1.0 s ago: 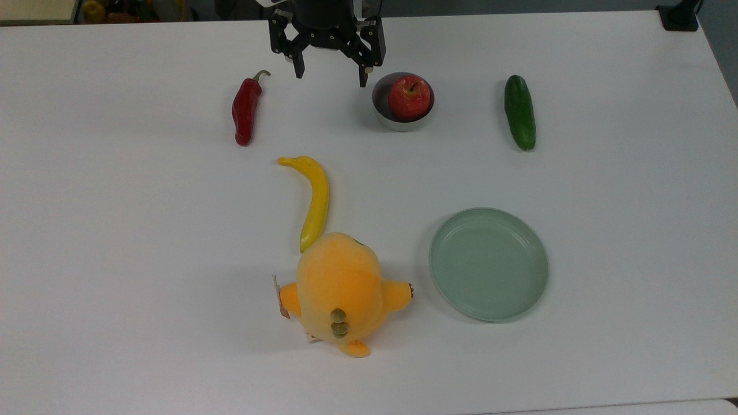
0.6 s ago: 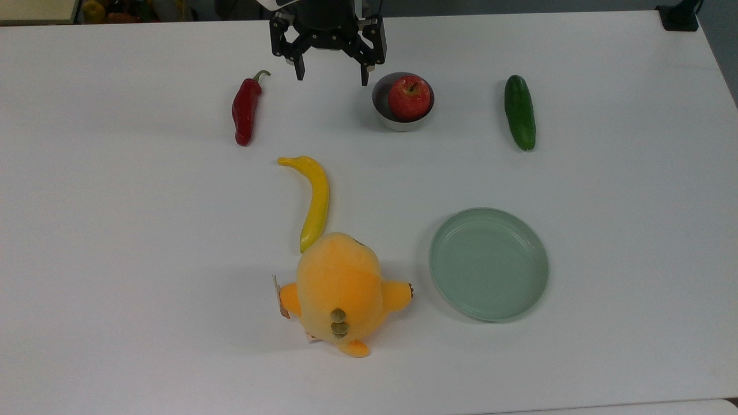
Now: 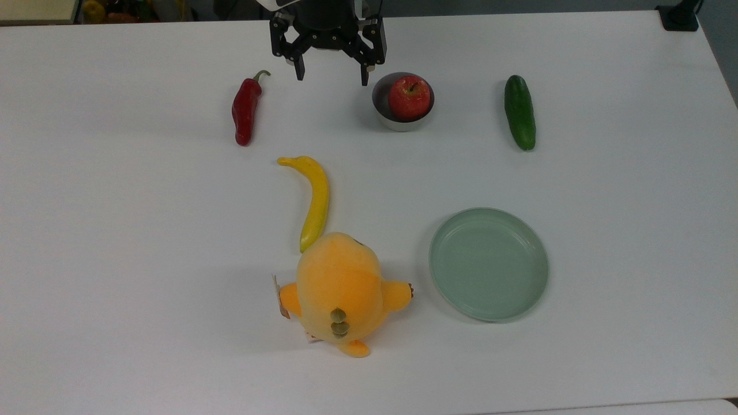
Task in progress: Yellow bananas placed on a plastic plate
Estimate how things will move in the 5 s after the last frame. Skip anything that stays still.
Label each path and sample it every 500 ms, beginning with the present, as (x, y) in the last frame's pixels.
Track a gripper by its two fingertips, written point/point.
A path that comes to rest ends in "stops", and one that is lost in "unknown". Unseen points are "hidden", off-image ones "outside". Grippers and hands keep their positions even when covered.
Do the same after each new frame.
yellow banana: (315, 197) (315, 197) (315, 197) (315, 197) (315, 197) (312, 197) (301, 196) (313, 195) (356, 190) (424, 207) (489, 239)
gripper: (303, 77)/(361, 82) (303, 81)/(362, 84) (304, 101)/(361, 104) (289, 159)/(342, 163) (288, 178)/(338, 181) (291, 182)/(338, 184) (300, 187)/(316, 187) (300, 187)/(316, 187) (349, 182)/(365, 180) (414, 190)/(431, 188) (494, 234)/(511, 231)

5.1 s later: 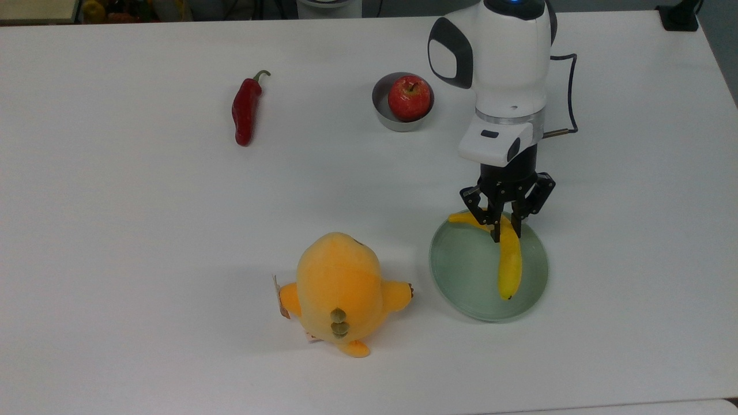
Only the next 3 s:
gripper: (498, 238)/(515, 234) (485, 238)/(538, 227) (454, 209)/(512, 202) (373, 119)/(428, 119) (306, 84)/(363, 92) (301, 97)/(356, 106) unknown

